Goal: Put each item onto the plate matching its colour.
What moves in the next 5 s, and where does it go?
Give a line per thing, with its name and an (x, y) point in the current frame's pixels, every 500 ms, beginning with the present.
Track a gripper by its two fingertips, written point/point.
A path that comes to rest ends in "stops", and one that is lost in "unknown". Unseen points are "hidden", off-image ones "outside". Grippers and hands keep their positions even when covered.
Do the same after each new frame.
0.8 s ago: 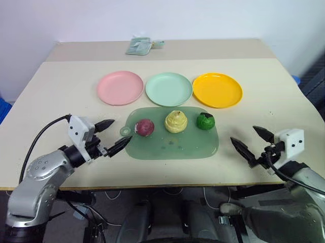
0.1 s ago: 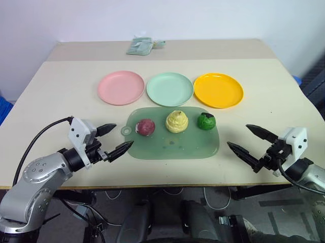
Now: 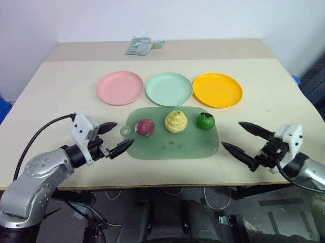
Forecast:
purple-red cabbage: (145, 127) (145, 127) (147, 124) (124, 74) (122, 86) (116, 89) stops
pale yellow cabbage: (177, 121) (177, 121) (177, 121) (177, 121) (177, 121) (174, 121) (174, 121) (173, 119) (194, 91) (211, 83) (214, 93)
left gripper: (117, 123)/(135, 139) (137, 117)/(154, 129) (141, 120)/(153, 129) (119, 75)/(130, 75) (111, 79)/(131, 79) (137, 96)/(153, 111) (121, 133)/(126, 160) (121, 135)/(129, 162) (122, 130)/(133, 156) (123, 126)/(137, 150) (127, 125)/(141, 149)
right gripper: (238, 123)/(221, 142) (210, 119)/(200, 145) (212, 121)/(201, 147) (216, 110)/(203, 134) (213, 97)/(197, 120) (208, 101)/(191, 121) (181, 104)/(168, 121) (177, 106)/(166, 122) (197, 83)/(185, 93) (213, 72)/(200, 79) (218, 83)/(204, 93)

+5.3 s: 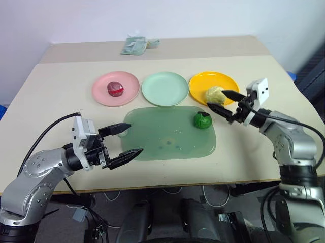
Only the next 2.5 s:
green cabbage: (202, 120) (204, 120) (192, 101) (179, 91) (173, 95) (169, 97)
left gripper: (132, 125)/(144, 149) (132, 124)/(143, 148) (129, 127)/(142, 150) (123, 126)/(139, 146) (116, 123)/(135, 140) (114, 119)/(133, 135)
right gripper: (221, 91)/(206, 103) (205, 113)/(195, 123) (191, 93)/(180, 102) (188, 79)/(174, 90) (196, 77)/(181, 90) (209, 85)/(192, 98)

